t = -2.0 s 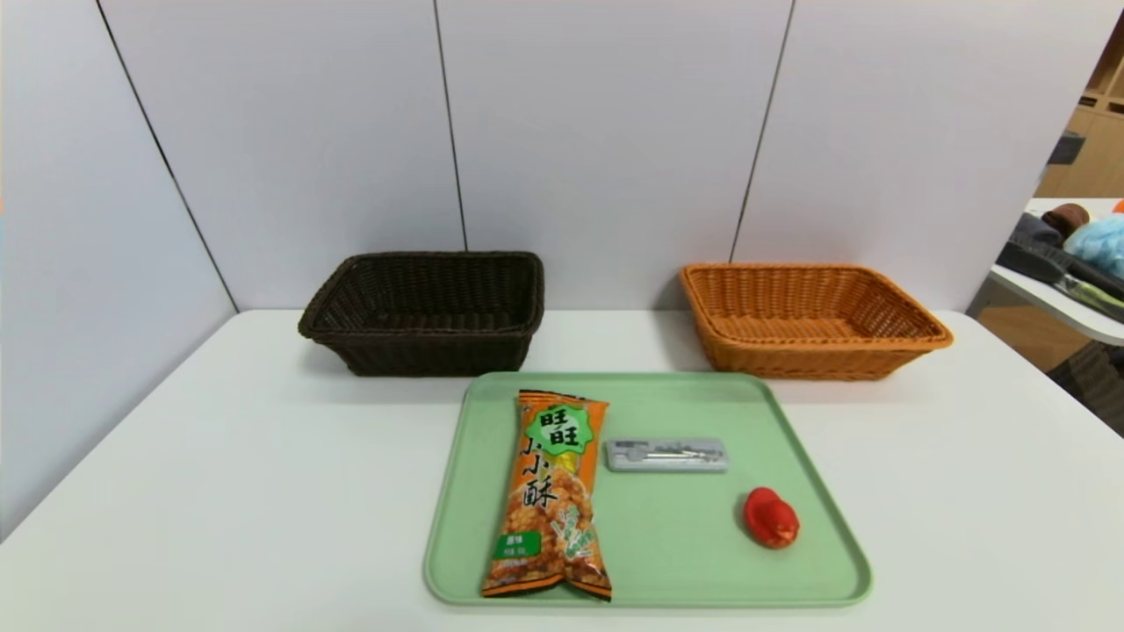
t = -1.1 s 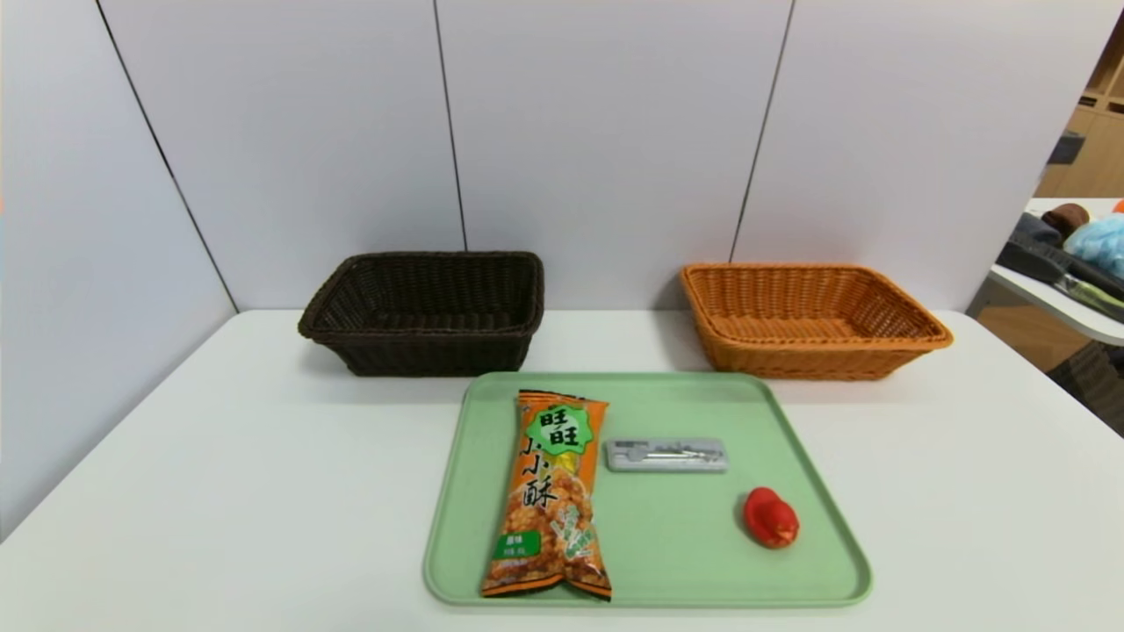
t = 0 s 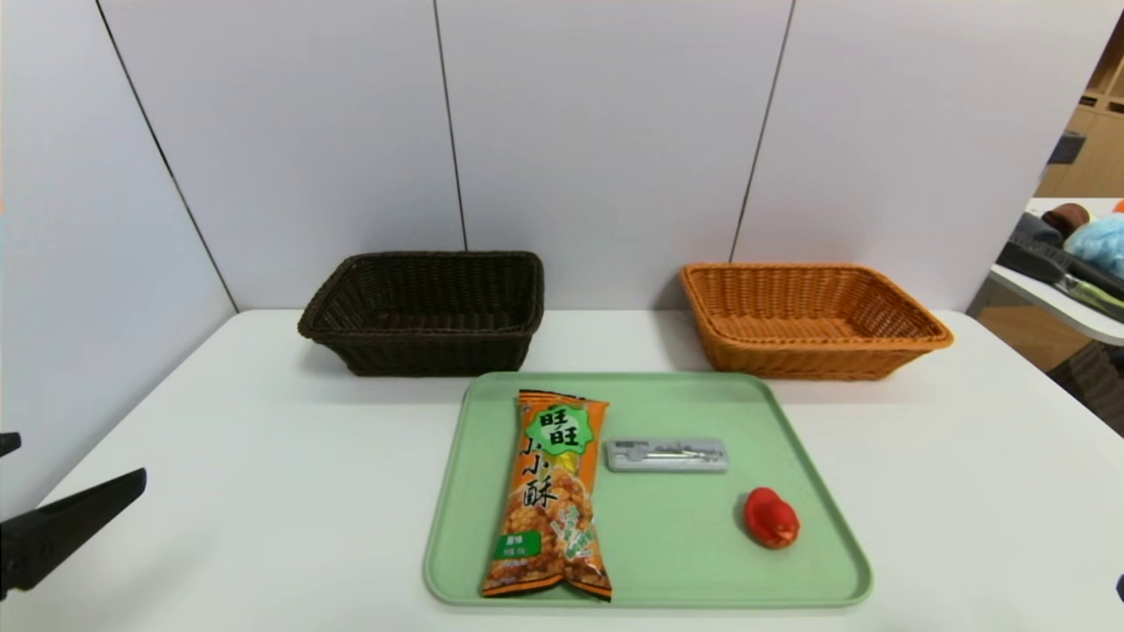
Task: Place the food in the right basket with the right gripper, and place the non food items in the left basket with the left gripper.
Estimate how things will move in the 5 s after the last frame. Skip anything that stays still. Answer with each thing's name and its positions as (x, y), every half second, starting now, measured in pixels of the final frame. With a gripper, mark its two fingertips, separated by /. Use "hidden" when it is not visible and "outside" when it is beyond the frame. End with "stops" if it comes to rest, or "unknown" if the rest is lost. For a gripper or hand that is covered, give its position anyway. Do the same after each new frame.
robot's left gripper: (17, 448)/(136, 476) (147, 403)/(244, 422) (253, 401)/(347, 404) (354, 436)/(457, 438) (369, 439)/(472, 442) stops
robot's right gripper: outside (1029, 501)/outside (967, 462)/(1072, 461) (937, 466)/(1036, 460) (931, 465)/(1029, 459) (931, 468)/(1029, 464) (926, 468)/(1023, 462) (861, 468)/(948, 454) (778, 483)/(860, 462) (727, 532)/(809, 495) (720, 532)/(803, 498)

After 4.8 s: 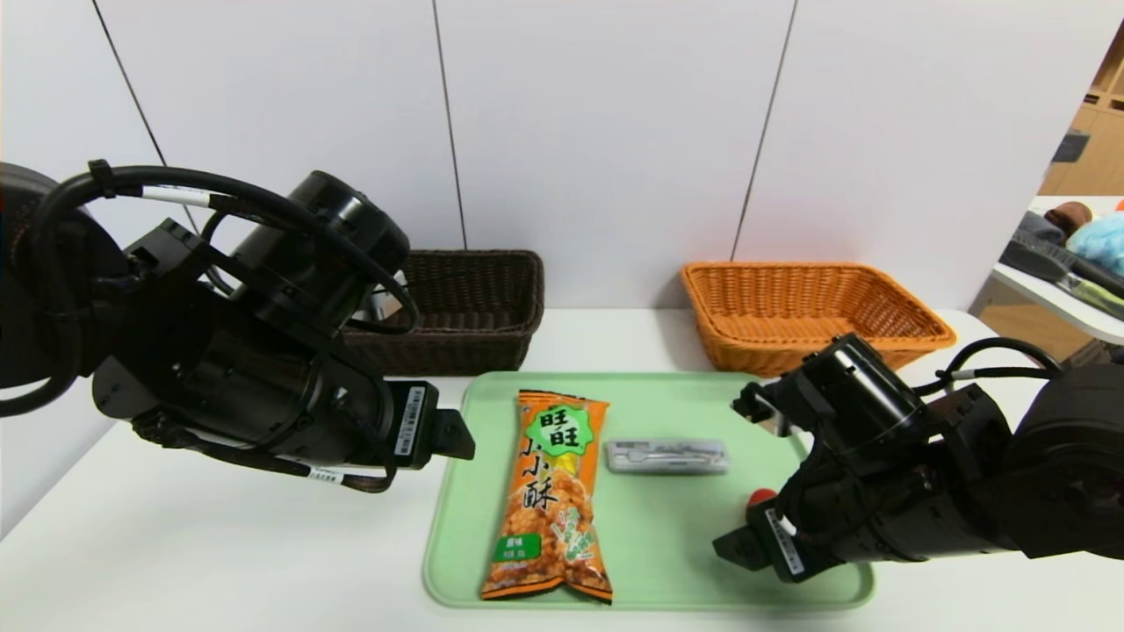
red toy pepper: (771, 518) (771, 518) (771, 518) (758, 486) (746, 453) (729, 419) (654, 356) (579, 294) (520, 265) (494, 289) (482, 309)
robot's right gripper: (720, 537)/(802, 499) (719, 531)/(803, 499) (718, 534)/(802, 501) (741, 527)/(780, 511) (745, 522)/(772, 511) (722, 426)/(748, 419) (653, 314)/(677, 309) (565, 267)/(587, 262) (512, 268)/(532, 264) (488, 290)/(506, 284) (474, 298)/(513, 284)

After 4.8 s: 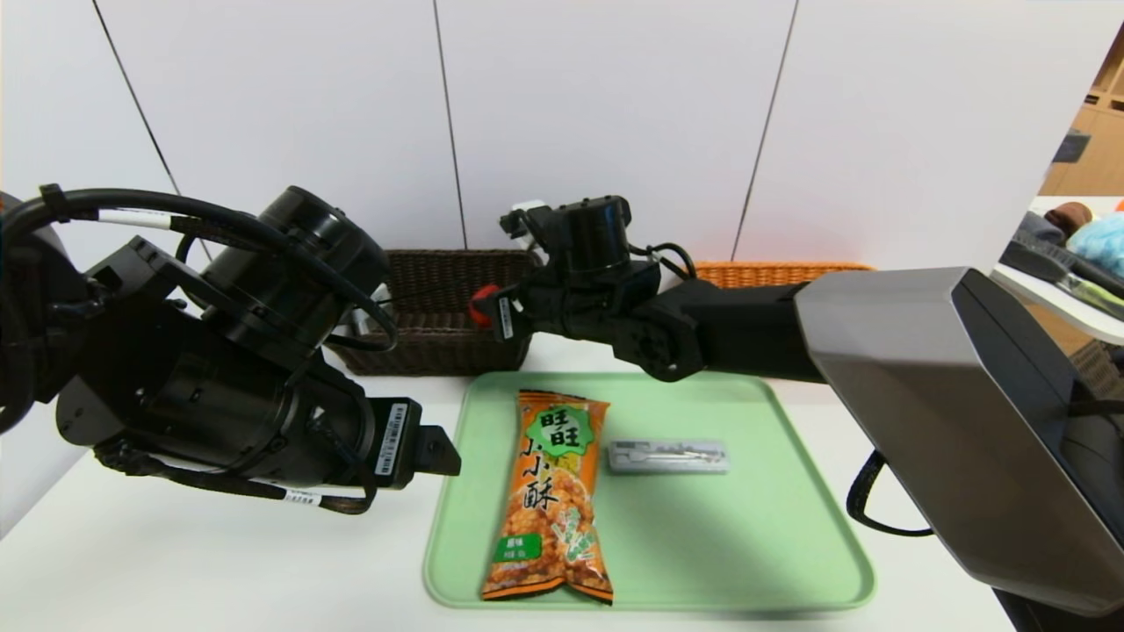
red toy pepper: (486, 305) (475, 315) (464, 324) (455, 332) hidden hidden hidden hidden (455, 332) stops
robot's left gripper: (349, 459)/(454, 462) (349, 459)/(454, 462) (345, 447)/(451, 450) (365, 415)/(468, 416) (420, 381)/(519, 388) (521, 358)/(617, 381) (588, 362)/(677, 412) (637, 389)/(707, 470) (671, 408)/(717, 503) (675, 412)/(717, 498) (670, 412)/(715, 487)
robot's right gripper: (481, 295)/(507, 285) (469, 298)/(519, 280) (504, 266)/(565, 249) (597, 253)/(669, 237) (726, 344)/(809, 316) (850, 444)/(942, 412) (899, 487)/(994, 455) (920, 504)/(1017, 473) (935, 525)/(1034, 496) (947, 552)/(1048, 525) (955, 559)/(1057, 533)

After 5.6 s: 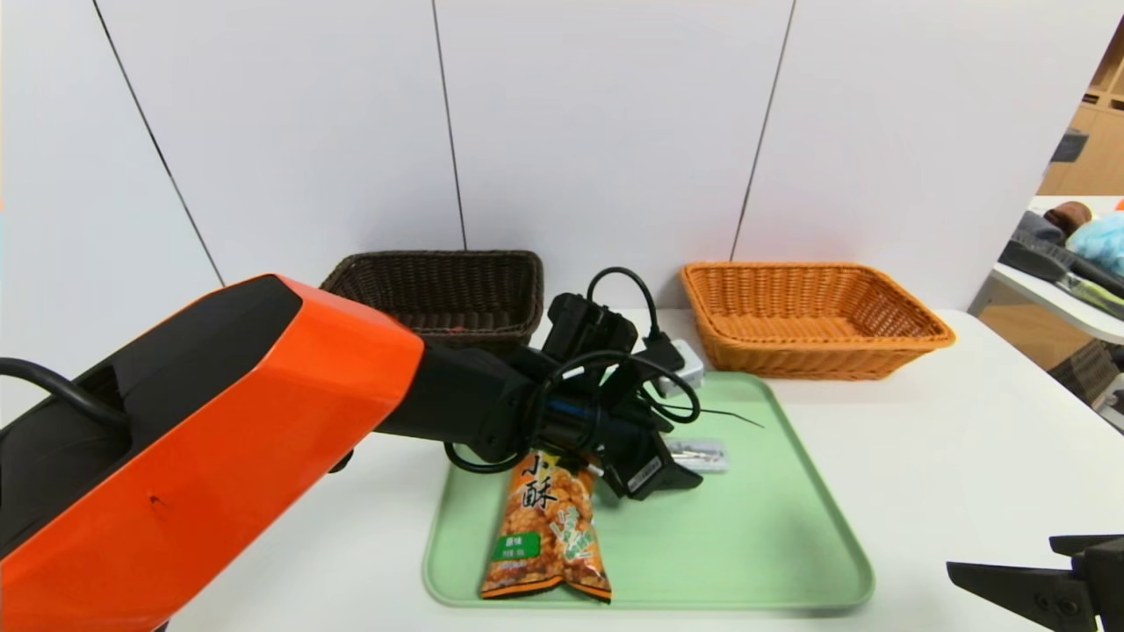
grey compass case: (666, 455) (666, 457) (665, 439) (659, 378) (589, 305) (547, 292) (510, 289) (473, 286) (488, 320) (499, 321) (499, 321)
robot's left gripper: (670, 426)/(700, 476) (677, 440)/(690, 462) (680, 423)/(694, 445) (677, 361)/(695, 380) (609, 283)/(629, 293) (507, 238)/(527, 244) (479, 239)/(497, 244) (476, 265)/(493, 270) (463, 266)/(504, 277) (449, 241)/(503, 253) (431, 242)/(494, 251)
robot's right gripper: (954, 560)/(1056, 534) (954, 558)/(1055, 532) (954, 555)/(1054, 529) (953, 553)/(1054, 526) (946, 544)/(1046, 519) (944, 546)/(1044, 520) (942, 550)/(1042, 525) (942, 555)/(1042, 529) (942, 554)/(1042, 529) (938, 545)/(1037, 520) (933, 521)/(1031, 499)

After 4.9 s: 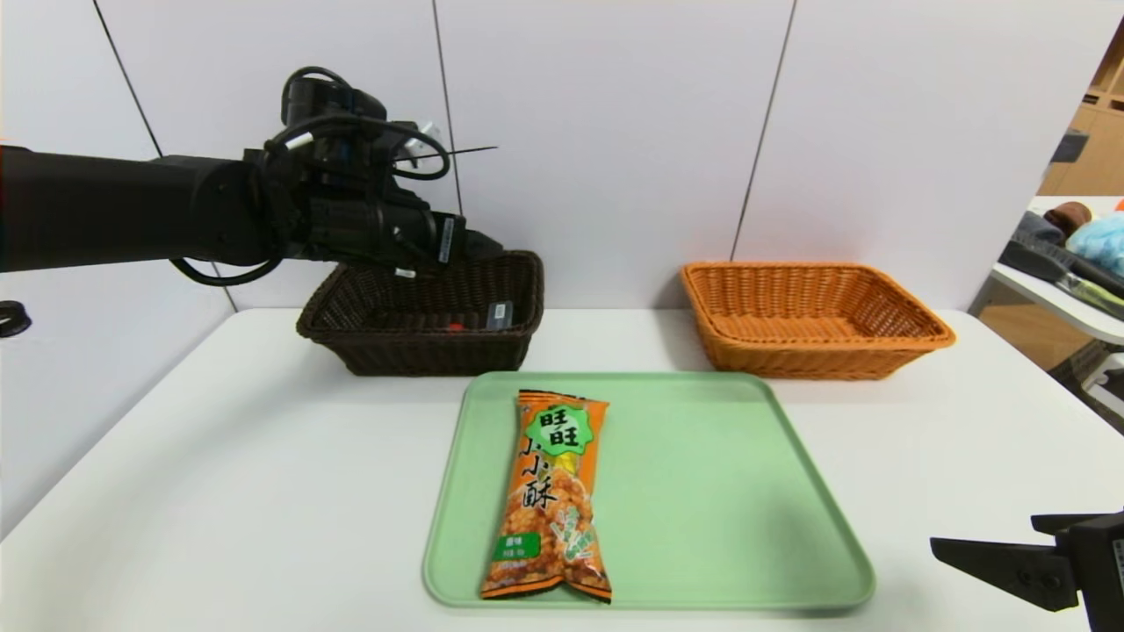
robot's left gripper: (436, 237)/(498, 246) (407, 272)/(475, 285) (366, 339)/(437, 363) (339, 383)/(412, 415) (340, 398)/(408, 446) (339, 400)/(408, 449) (335, 396)/(405, 446) stops
robot's right gripper: (937, 535)/(1036, 511) (906, 494)/(998, 474) (840, 457)/(924, 438) (755, 419)/(836, 403) (661, 393)/(747, 397) (595, 412)/(691, 413) (534, 440)/(632, 437) (507, 449)/(603, 444) (509, 452)/(601, 447) (509, 464)/(599, 457) (508, 470)/(598, 462)

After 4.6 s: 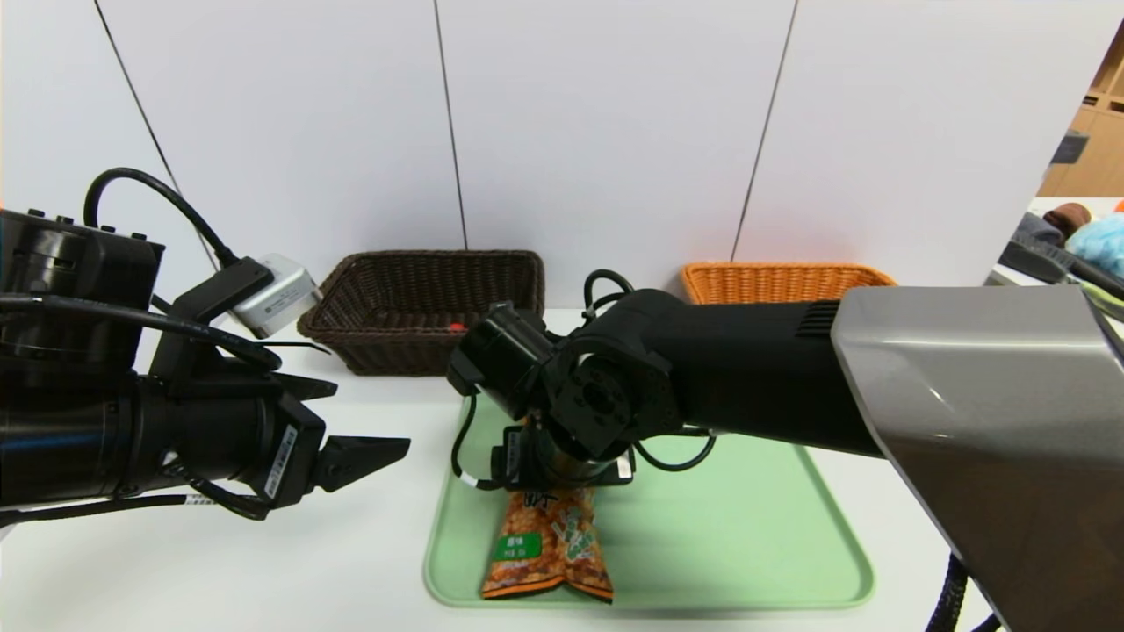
orange snack bag: (551, 497) (553, 496) (554, 494) (565, 481) (613, 419) (662, 356) (718, 308) (796, 297) (873, 286) (876, 283) (886, 282)
robot's left gripper: (334, 391)/(405, 441) (334, 390)/(405, 440) (335, 388)/(405, 438) (334, 386)/(405, 435) (333, 384)/(404, 433) (328, 377)/(400, 426) (328, 370)/(399, 419) stops
robot's right gripper: (509, 466)/(599, 459) (507, 471)/(597, 463) (524, 471)/(579, 466) (539, 463)/(565, 461) (566, 412)/(586, 413) (609, 351)/(629, 355) (706, 281)/(725, 289) (811, 260)/(831, 266) (858, 274)/(878, 270) (850, 281)/(863, 272) (870, 287)/(879, 275)

